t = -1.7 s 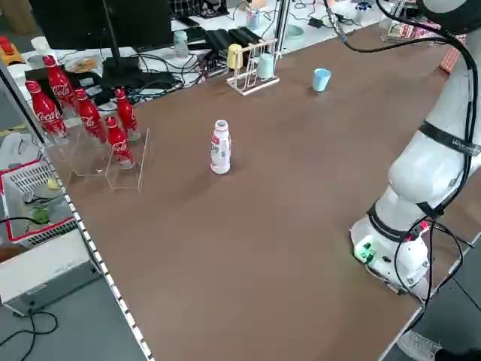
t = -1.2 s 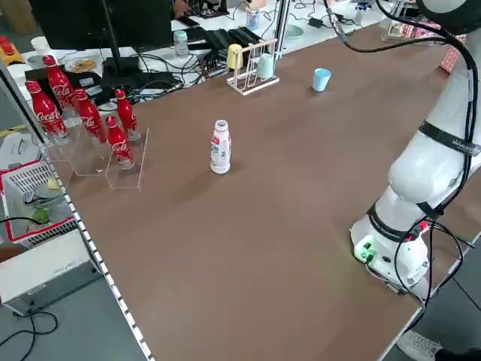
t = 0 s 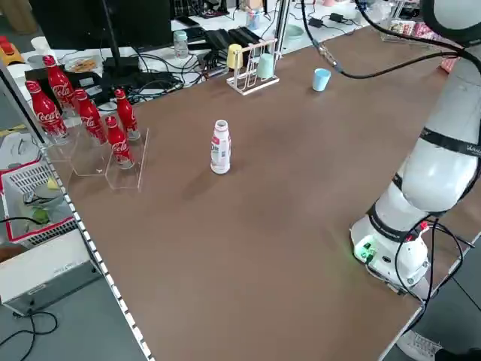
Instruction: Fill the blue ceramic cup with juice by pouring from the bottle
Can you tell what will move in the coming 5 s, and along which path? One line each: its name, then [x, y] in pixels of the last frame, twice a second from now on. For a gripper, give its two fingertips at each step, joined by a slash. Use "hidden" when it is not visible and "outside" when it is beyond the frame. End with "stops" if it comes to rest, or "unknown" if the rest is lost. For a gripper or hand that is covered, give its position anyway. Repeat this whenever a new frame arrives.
white and pink juice bottle: [220, 147] [220, 147] [220, 147] [220, 147] [220, 147] [220, 147] [220, 147] hidden hidden hidden [245, 98]
left gripper: outside outside outside [176, 58]/[198, 70] [183, 99]/[204, 113] [193, 124]/[214, 139] [202, 135]/[223, 149] [208, 138]/[228, 151] [214, 140]/[231, 151] [224, 121]/[240, 131] [235, 97]/[251, 106]
right gripper: outside outside outside outside [352, 46]/[365, 56] [339, 56]/[353, 66] [332, 62]/[345, 73] [328, 66]/[341, 76] [326, 67]/[339, 79] stops

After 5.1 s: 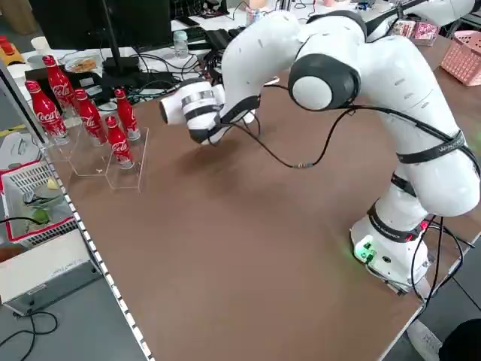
white and pink juice bottle: [245, 98] [259, 83] [271, 74] [281, 68] [291, 65] [296, 65] [299, 66] [301, 67] [304, 69] stops
left gripper: [237, 92]/[253, 102] [251, 78]/[267, 87] [264, 69]/[279, 78] [275, 64]/[290, 72] [284, 60]/[299, 68] [290, 60]/[304, 69] [293, 61]/[307, 70] [296, 62]/[309, 70] [299, 63]/[311, 72] stops
right gripper: [323, 69]/[337, 81] [322, 70]/[335, 83] [320, 71]/[334, 83] [318, 71]/[332, 85] [317, 72]/[330, 86] [316, 73]/[328, 86] stops

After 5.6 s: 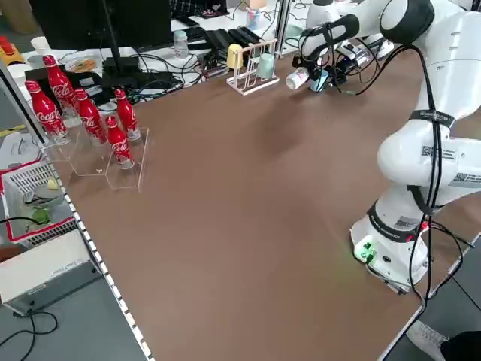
white and pink juice bottle: [305, 73] [305, 73] [304, 73] [303, 72] [303, 71] [302, 69] [304, 69] [306, 68] [305, 66] [295, 58] [281, 56]
left gripper: [301, 67]/[312, 77] [300, 67]/[312, 77] [300, 66]/[311, 77] [300, 66]/[311, 76] [299, 64]/[310, 75] [298, 63]/[310, 74] [299, 62]/[311, 73] [300, 62]/[313, 72] [299, 61]/[313, 70] [289, 52]/[303, 61] [275, 51]/[289, 60]

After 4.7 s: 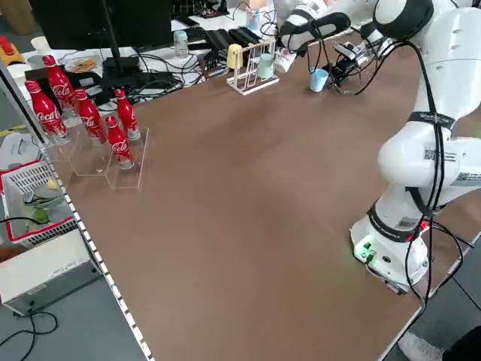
white and pink juice bottle: [291, 54] [275, 57] [257, 72] [246, 80] hidden hidden hidden hidden hidden hidden hidden
left gripper: [285, 49]/[298, 58] [268, 52]/[283, 61] [250, 66]/[265, 75] [236, 82]/[253, 91] [231, 99]/[247, 108] [225, 116]/[242, 126] [227, 121]/[243, 130] [226, 122]/[244, 133] [225, 121]/[246, 134] [224, 120]/[247, 134] [221, 119]/[245, 134]
right gripper: [313, 72]/[328, 87] [317, 70]/[332, 83] [325, 59]/[339, 71] [331, 47]/[345, 57] [335, 33]/[348, 41] [340, 19]/[351, 24] outside outside outside outside outside

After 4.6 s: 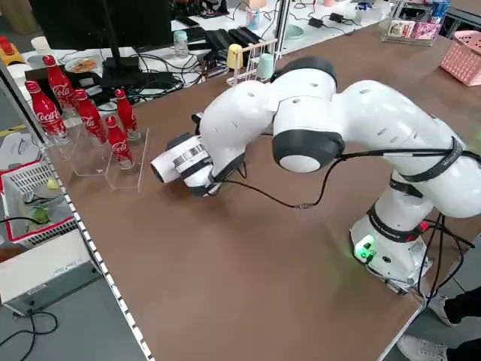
left gripper: [223, 120]/[247, 135] [221, 119]/[245, 134] [217, 121]/[241, 136] [213, 124]/[237, 139] [207, 121]/[231, 136] [196, 95]/[220, 109] [204, 68]/[229, 76] [217, 40]/[242, 41] [256, 22]/[279, 21] outside outside

